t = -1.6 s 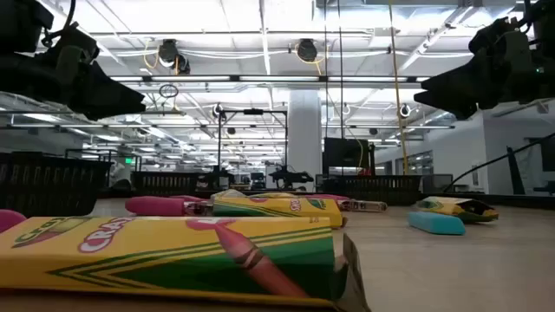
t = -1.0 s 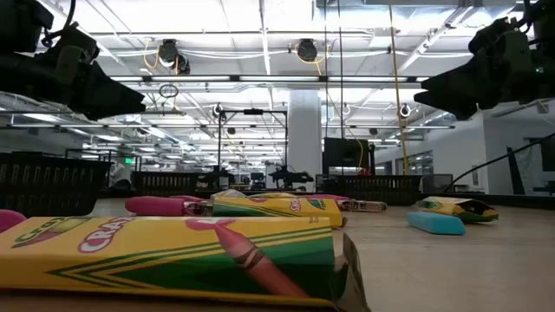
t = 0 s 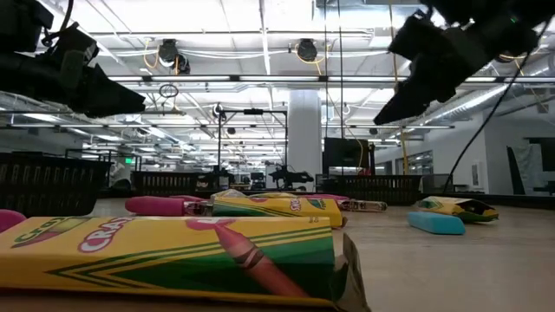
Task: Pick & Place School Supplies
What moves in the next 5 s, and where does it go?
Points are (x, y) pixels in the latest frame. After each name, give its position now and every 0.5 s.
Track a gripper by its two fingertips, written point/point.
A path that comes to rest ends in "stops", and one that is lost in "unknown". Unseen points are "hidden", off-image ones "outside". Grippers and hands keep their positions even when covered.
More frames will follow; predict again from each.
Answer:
pink-handled pliers: (343, 203) (343, 203) (343, 203) (343, 203) (330, 201) (328, 202) (329, 201) (336, 201) (338, 201) (338, 202) (336, 193)
robot's right gripper: (383, 115)/(376, 124) (363, 159)/(358, 167) (341, 168)/(341, 171) (340, 182)/(342, 184) (330, 196)/(335, 197) (325, 210)/(331, 211) (326, 211)/(326, 211) (323, 186)/(323, 186) (320, 183)/(322, 184) (326, 194)/(332, 195) (325, 211)/(329, 210)

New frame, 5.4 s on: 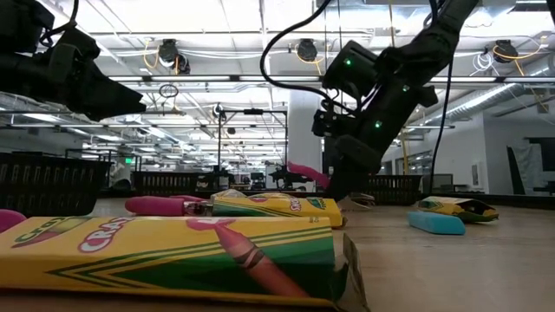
pink-handled pliers: (327, 187) (304, 150) (346, 127) (384, 165) (376, 166) (369, 170) (365, 176) (362, 183) stops
black plastic basket: (378, 190) (378, 190) (378, 190) (378, 190) (377, 190) (369, 190) (365, 190) stops
robot's left gripper: (145, 109)/(142, 101) (145, 109)/(142, 101) (145, 109)/(141, 100) (145, 109)/(141, 100) (145, 109)/(141, 100) (145, 109)/(141, 100) (145, 109)/(141, 100) (145, 109)/(141, 100) (145, 108)/(138, 97) (122, 116)/(100, 93) (85, 118)/(39, 97)
robot's right gripper: (326, 209)/(326, 208) (303, 164)/(304, 163) (351, 136)/(352, 134) (389, 175)/(390, 173) (380, 182)/(381, 181) (367, 181)/(371, 175) (364, 177)/(370, 169) (364, 163)/(372, 156) (339, 146)/(343, 148) (328, 104)/(326, 111) (348, 100)/(342, 107)

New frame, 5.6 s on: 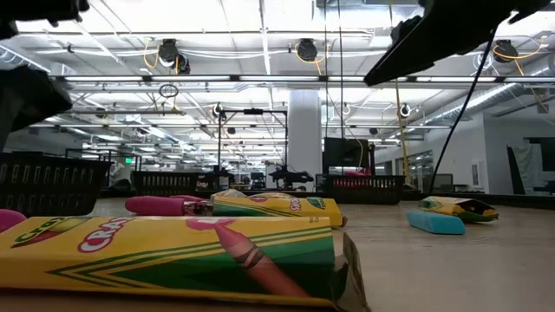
pink-handled pliers: (4, 222) (4, 222) (4, 222) hidden hidden (113, 90) (203, 99) (272, 109) (283, 113) (288, 115) (290, 115)
black plastic basket: (47, 185) (48, 185) (48, 185) (55, 174) (54, 185) stops
robot's left gripper: outside (2, 231)/outside outside outside outside (113, 89)/(103, 85) (274, 106)/(273, 107) (309, 108)/(309, 108) (316, 107)/(316, 108) (321, 111)/(321, 112) (321, 111)/(322, 111)
robot's right gripper: (380, 73)/(368, 82) (391, 58)/(377, 71) (391, 75)/(377, 84) (390, 76)/(376, 84) (390, 77)/(376, 85) (391, 77)/(377, 84) (372, 85)/(361, 85) (333, 107)/(331, 106) (323, 101)/(322, 102) (322, 102)/(322, 103) (327, 107)/(324, 108)

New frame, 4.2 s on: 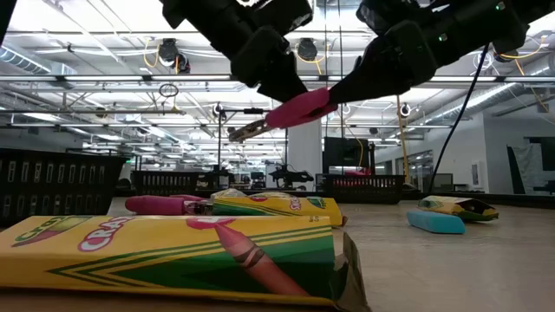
pink-handled pliers: (286, 114) (289, 115) (290, 115) (290, 117) (293, 124) (311, 145) (339, 131) (365, 149) (368, 170) (373, 172) (373, 172)
robot's left gripper: (318, 111)/(318, 111) (321, 112)/(321, 112) (322, 111)/(322, 111) (322, 110)/(322, 111) (321, 106)/(321, 107) (299, 52)/(299, 51) (283, 54)/(281, 53) (276, 44)/(274, 43) (261, 34)/(260, 32) (258, 37)/(257, 35) (208, 112)/(201, 111)
robot's right gripper: (322, 101)/(321, 102) (323, 102)/(322, 102) (326, 107)/(324, 108) (327, 110)/(327, 110) (330, 118)/(330, 118) (335, 127)/(335, 126) (365, 103)/(365, 102) (389, 136)/(390, 135) (392, 158)/(393, 157) (378, 150)/(387, 146) (360, 129)/(360, 130)

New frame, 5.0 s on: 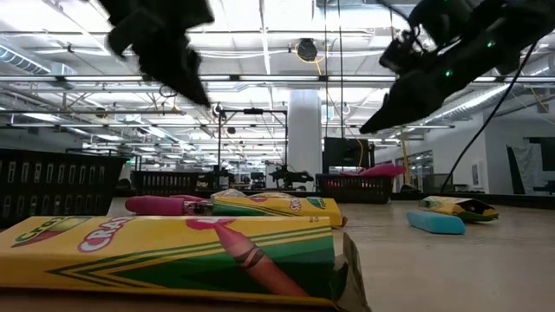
pink-handled pliers: (178, 206) (178, 206) (178, 206) (178, 206) (176, 206) (175, 206) (175, 205) (173, 205) (224, 133) (263, 136) (303, 139)
robot's left gripper: (208, 112)/(201, 111) (195, 164)/(178, 162) (178, 177)/(156, 175) (205, 187)/(183, 189) (212, 201)/(187, 210) (218, 202)/(198, 212) (217, 217)/(208, 223) (213, 210)/(206, 214) (258, 126)/(256, 128) (300, 118)/(300, 119) (324, 124)/(325, 126)
robot's right gripper: (360, 129)/(360, 130) (365, 115)/(361, 116) (367, 118)/(363, 118) (367, 119)/(364, 119) (368, 120)/(364, 119) (368, 120)/(364, 119) (368, 119)/(364, 119) (368, 119)/(364, 119) (367, 112)/(362, 114) (353, 102)/(349, 105) (342, 114)/(341, 116)

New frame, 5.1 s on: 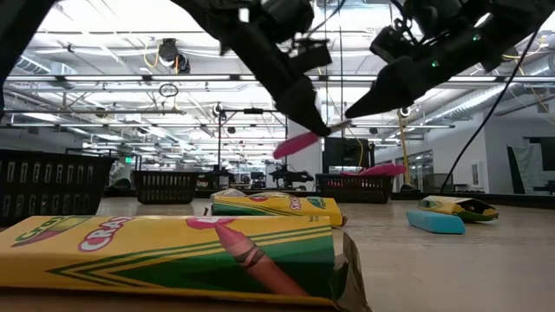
pink-handled pliers: (310, 140) (315, 139) (320, 139) (325, 139) (323, 137) (327, 134) (330, 132) (332, 130) (334, 129) stops
robot's left gripper: (326, 131)/(327, 133) (330, 133)/(331, 135) (344, 123)/(345, 125) (342, 126)/(342, 128) (332, 125)/(334, 127) (340, 125)/(341, 127) (346, 120)/(347, 122) (347, 120)/(348, 121) (349, 118)/(350, 119) stops
robot's right gripper: (345, 114)/(345, 115) (374, 93)/(375, 94) (366, 114)/(366, 115) (365, 118)/(364, 120) (382, 113)/(374, 119) (375, 112)/(371, 114) (369, 108)/(367, 109) (373, 115)/(372, 114) (366, 104)/(365, 106) (358, 110)/(358, 111) (354, 109)/(354, 109)

